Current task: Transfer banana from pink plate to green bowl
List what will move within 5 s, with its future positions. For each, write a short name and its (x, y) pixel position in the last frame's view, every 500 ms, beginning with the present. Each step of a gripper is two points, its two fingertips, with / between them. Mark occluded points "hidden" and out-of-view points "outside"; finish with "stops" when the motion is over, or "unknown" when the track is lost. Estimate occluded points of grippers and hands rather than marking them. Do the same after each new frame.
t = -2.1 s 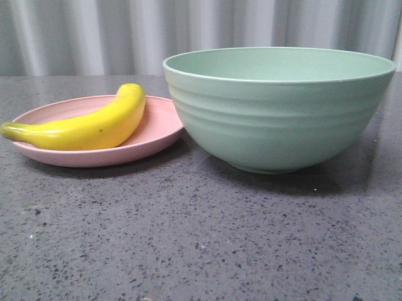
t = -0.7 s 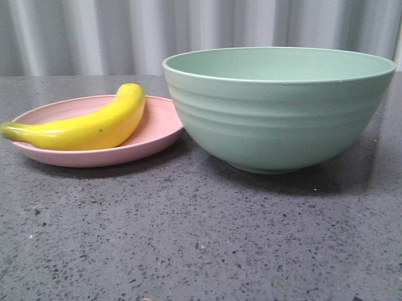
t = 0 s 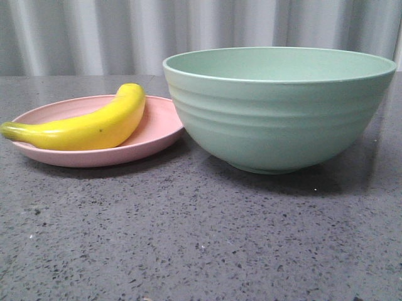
yellow banana: (89, 127) (89, 127) (89, 127) (89, 127) (89, 127) (89, 127) (89, 127) (88, 127) (91, 111) (115, 33) (175, 20)
left black gripper: outside outside outside outside outside outside (113, 129)/(73, 117) (114, 136)/(80, 122) (122, 128)/(94, 111) (155, 47)/(127, 30) (225, 34)/(193, 17)

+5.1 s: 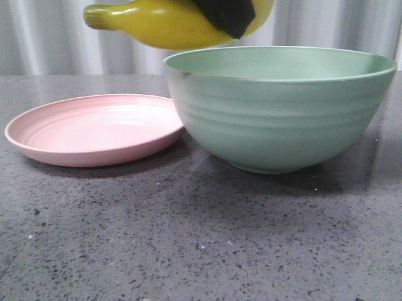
yellow banana: (188, 21) (193, 24) (195, 23) (222, 15) (282, 46) (292, 72) (283, 80) stops
left black gripper: (241, 35)/(209, 18) (253, 40)/(217, 20) (259, 38)/(220, 19) outside outside outside outside outside outside outside outside
right black gripper: outside (273, 37)/(254, 9) (268, 30)/(252, 6) (281, 18)/(264, 0) (321, 13)/(300, 1) (320, 25)/(286, 6) outside outside outside outside outside

